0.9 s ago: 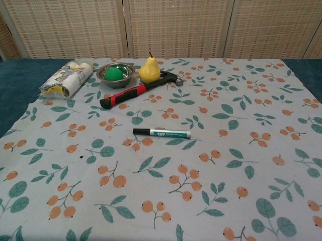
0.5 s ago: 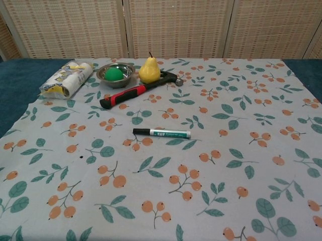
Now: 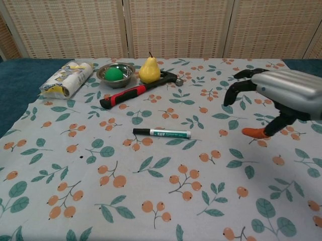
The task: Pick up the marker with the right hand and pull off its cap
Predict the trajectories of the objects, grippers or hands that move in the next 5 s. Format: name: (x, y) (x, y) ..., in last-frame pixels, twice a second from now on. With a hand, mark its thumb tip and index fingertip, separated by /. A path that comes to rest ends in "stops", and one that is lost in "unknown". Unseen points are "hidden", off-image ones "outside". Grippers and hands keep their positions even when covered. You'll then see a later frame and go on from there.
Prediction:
white and green marker: (169, 134) (169, 134) (169, 134) (167, 134) (165, 134) (165, 124) (167, 112) (167, 109) (163, 110) (158, 110) (155, 110)
black marker cap: (141, 132) (141, 132) (141, 132) (140, 136) (138, 136) (137, 126) (138, 113) (137, 107) (133, 108) (129, 107) (128, 102)
left robot hand: outside outside outside outside outside outside (61, 117)/(75, 92) (99, 125)/(110, 94) (113, 115)/(120, 92) (125, 116)/(130, 100) (133, 110)/(134, 100)
right robot hand: (243, 131)/(225, 105) (196, 134)/(186, 117) (174, 137)/(169, 126) (171, 138)/(167, 130) (169, 137)/(165, 130) (170, 127)/(165, 120) (172, 116)/(168, 108) (172, 113)/(168, 105) (168, 114)/(165, 106) (163, 114)/(160, 106) (160, 116)/(157, 106)

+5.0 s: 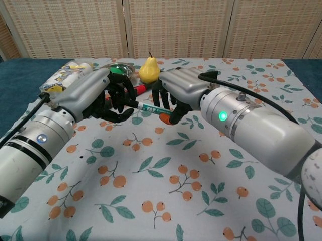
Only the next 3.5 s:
white and green marker: (155, 110) (157, 113) (156, 115) (157, 116) (158, 114) (161, 110) (179, 116) (190, 132)
black marker cap: (128, 102) (130, 106) (128, 107) (130, 107) (130, 105) (125, 98) (120, 108) (119, 136)
left robot hand: (133, 110)/(134, 100) (130, 112)/(131, 103) (131, 111)/(130, 104) (132, 111)/(131, 104) (133, 109)/(132, 101) (128, 102)/(126, 95) (121, 110)/(121, 103) (112, 131)/(121, 126)
right robot hand: (160, 116)/(157, 106) (162, 118)/(159, 109) (160, 121)/(157, 111) (161, 121)/(158, 112) (163, 120)/(159, 110) (168, 118)/(165, 108) (187, 122)/(182, 112) (199, 136)/(190, 125)

